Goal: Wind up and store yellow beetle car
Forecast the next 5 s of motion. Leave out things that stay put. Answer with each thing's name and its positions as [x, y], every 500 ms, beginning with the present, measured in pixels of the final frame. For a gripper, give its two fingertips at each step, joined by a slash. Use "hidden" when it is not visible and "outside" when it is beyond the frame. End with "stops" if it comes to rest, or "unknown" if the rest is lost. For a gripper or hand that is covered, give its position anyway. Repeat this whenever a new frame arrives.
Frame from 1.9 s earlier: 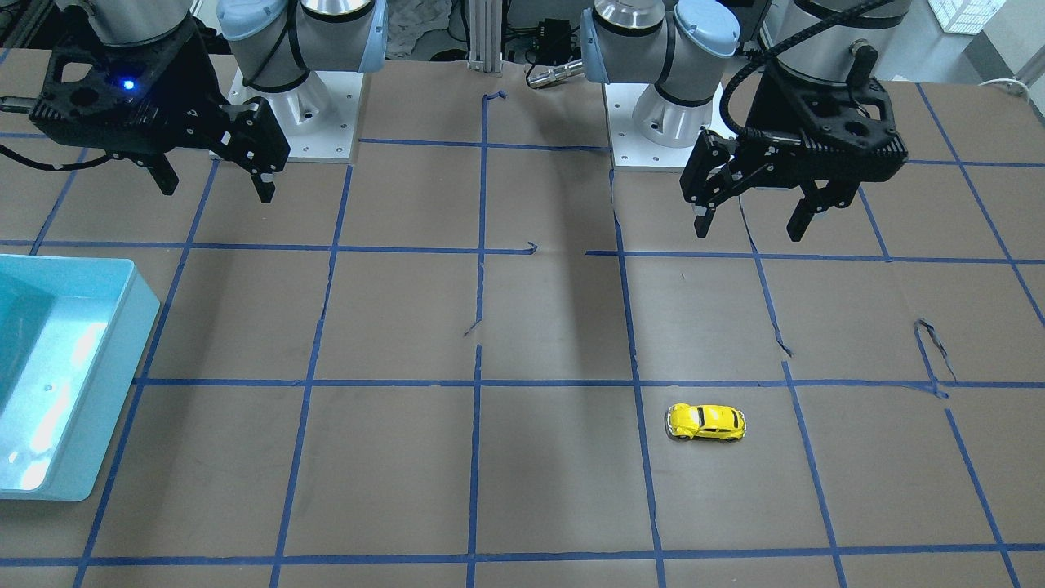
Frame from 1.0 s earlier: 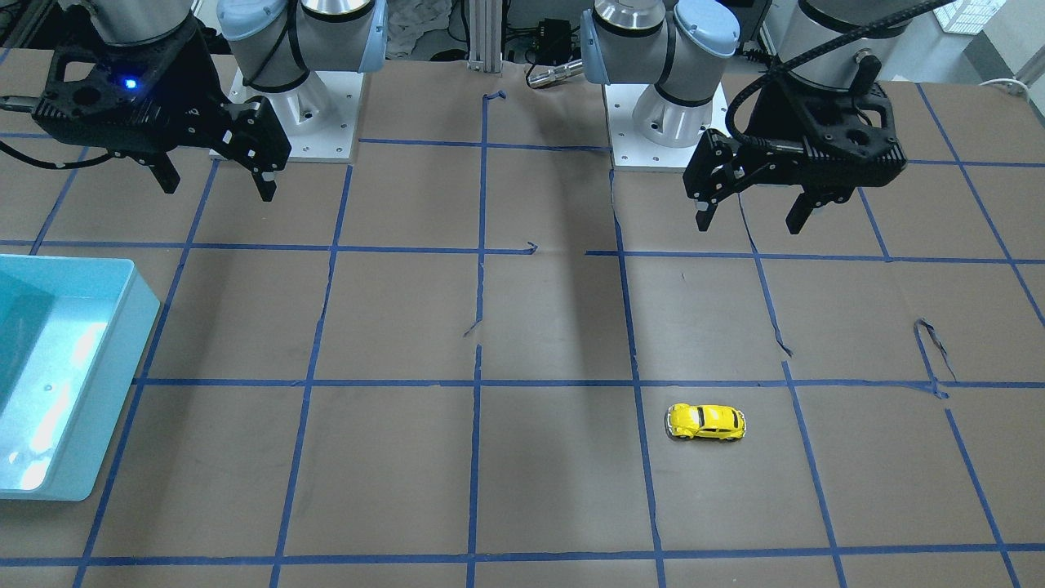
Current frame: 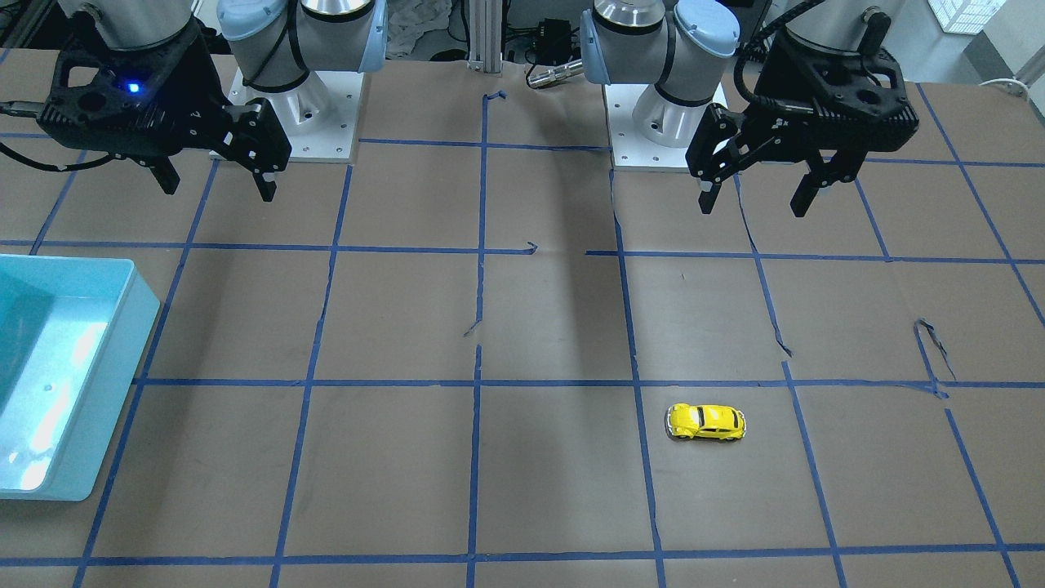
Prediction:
yellow beetle toy car: [705, 421] [705, 421] [705, 421] [705, 421] [705, 421] [705, 421] [705, 421] [705, 421] [705, 421] [714, 421] [730, 420]
robot's left gripper: [791, 213]/[707, 210] [791, 213]/[708, 211] [785, 220]/[704, 217] [760, 310]/[689, 282] [750, 384]/[697, 335] [729, 421]/[704, 362] [724, 444]/[712, 387] [724, 450]/[712, 394] [715, 441]/[704, 389] [713, 433]/[706, 401] [725, 434]/[720, 407]

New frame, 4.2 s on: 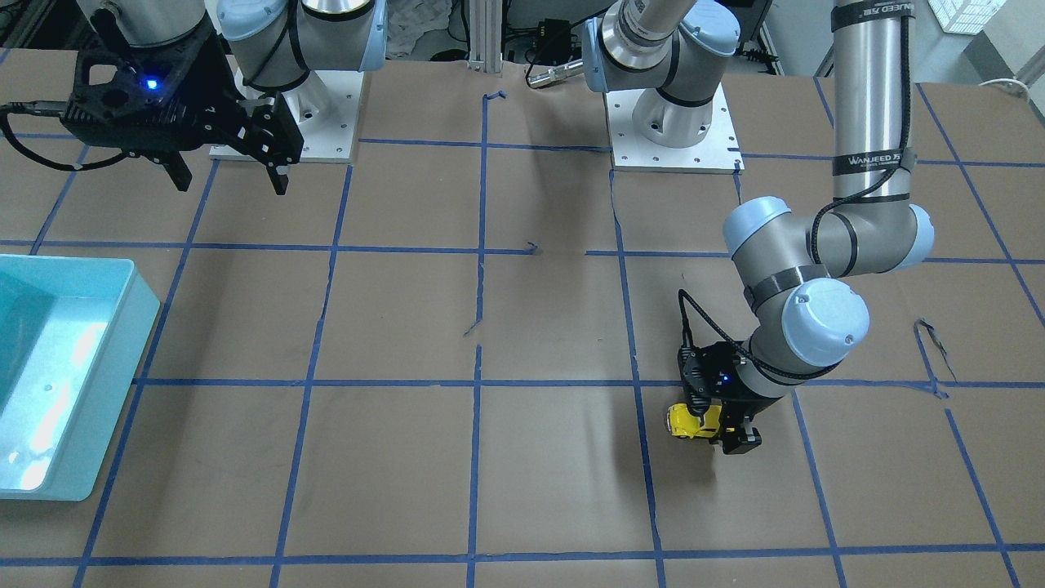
yellow beetle toy car: [705, 421] [722, 421] [738, 420] [754, 418] [770, 416] [768, 414] [747, 412] [700, 409] [622, 404] [483, 397] [384, 393]
robot's left gripper: [715, 439]/[704, 392] [715, 432]/[710, 405] [739, 434]/[734, 407] [768, 433]/[763, 406] [783, 431]/[777, 405] [787, 438]/[779, 399] [790, 438]/[781, 398] [790, 436]/[781, 397] [787, 434]/[777, 394] [761, 412]/[749, 370] [744, 365]/[724, 319]

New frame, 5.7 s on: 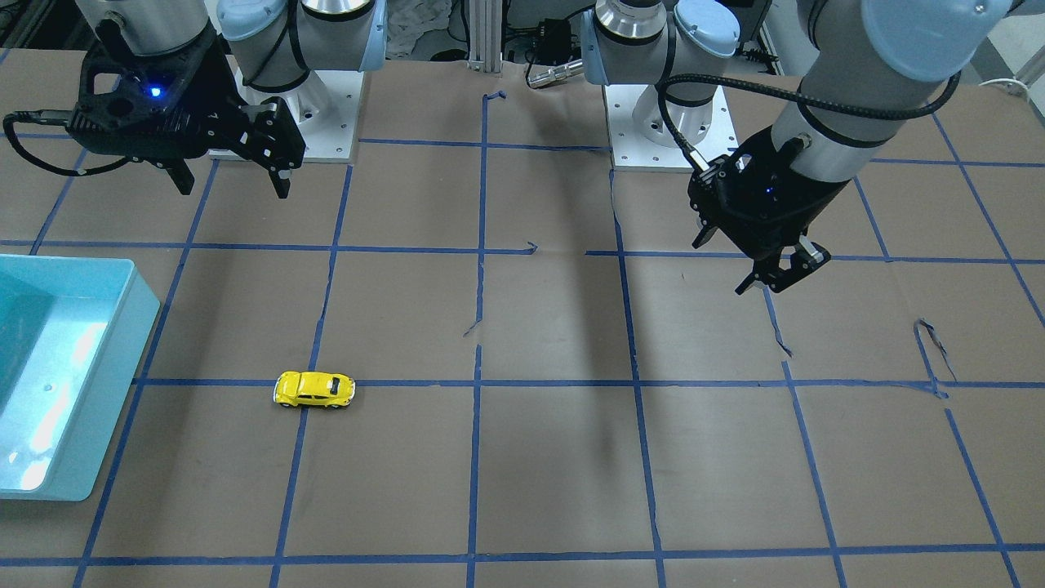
yellow beetle toy car: [313, 389] [313, 389] [313, 389] [313, 389] [313, 389] [313, 389] [313, 389] [302, 393] [208, 385] [105, 374] [20, 366]
robot's left gripper: [739, 290]/[701, 249] [752, 257]/[695, 223] [747, 234]/[676, 217] [759, 221]/[683, 214] stops
robot's right gripper: [281, 191]/[193, 187] [285, 227]/[202, 223] [309, 308]/[232, 311] [338, 340]/[279, 382] [338, 333]/[316, 389] [317, 351]/[316, 406] [312, 361]/[313, 399] [303, 375]/[303, 403] [187, 364]/[179, 396] [20, 339]/[8, 372] [17, 353]/[9, 382]

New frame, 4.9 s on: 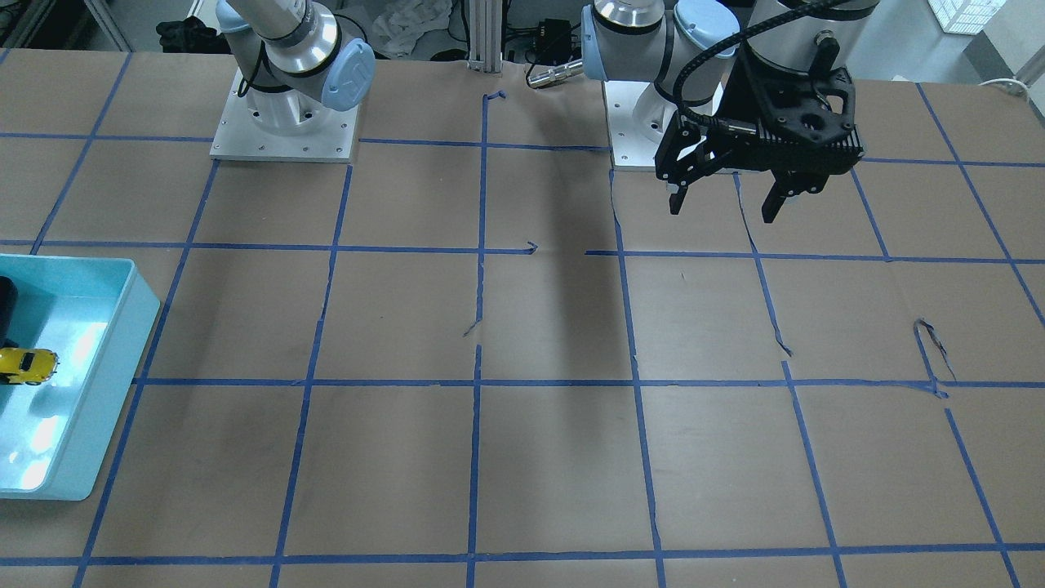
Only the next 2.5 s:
yellow beetle toy car: [18, 366] [29, 368] [40, 370] stops
robot's right gripper: [10, 349]/[1, 379] [36, 353]/[27, 384] [13, 290]/outside [66, 205]/[4, 269] [226, 172]/[141, 216] [288, 179]/[192, 187]

